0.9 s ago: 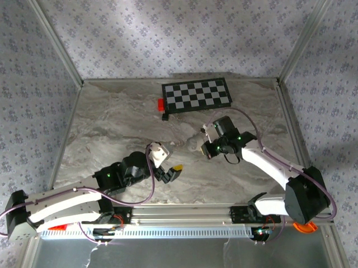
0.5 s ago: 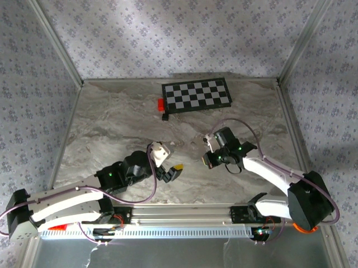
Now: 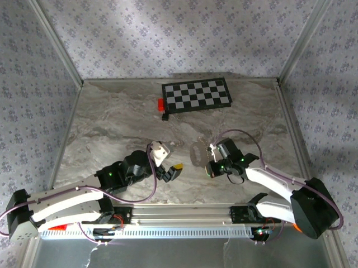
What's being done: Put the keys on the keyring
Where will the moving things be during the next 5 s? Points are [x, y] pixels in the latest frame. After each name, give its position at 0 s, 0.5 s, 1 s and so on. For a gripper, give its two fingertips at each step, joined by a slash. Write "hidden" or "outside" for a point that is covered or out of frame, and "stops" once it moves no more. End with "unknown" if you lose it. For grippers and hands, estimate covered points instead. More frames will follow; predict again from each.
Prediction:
robot's left gripper: [166, 147]/[181, 163] [165, 148]/[180, 164] [162, 150]/[177, 165] [159, 150]/[175, 165] [156, 148]/[173, 161] [147, 146]/[166, 156] [122, 144]/[144, 146] [113, 142]/[135, 140] [100, 140]/[122, 137] [92, 144]/[113, 140] [87, 144]/[108, 137]
robot's right gripper: [207, 169]/[207, 169] [207, 173]/[208, 173] [208, 174]/[208, 174] [209, 174]/[209, 174] [208, 173]/[211, 173] [211, 166]/[219, 165] [220, 150]/[240, 149] [238, 134]/[260, 138] [241, 136]/[262, 138] [238, 136]/[259, 137] [236, 135]/[256, 136]

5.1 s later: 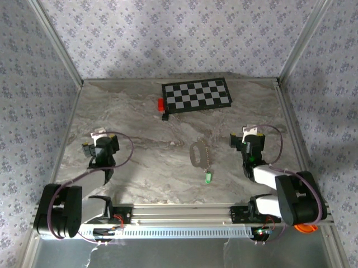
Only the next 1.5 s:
robot's left gripper: [88, 143]/[108, 137] [92, 134]/[112, 128] [94, 129]/[114, 124] [95, 130]/[114, 126]
robot's right gripper: [236, 134]/[256, 134] [239, 130]/[258, 131] [243, 126]/[263, 129] [244, 127]/[263, 129]

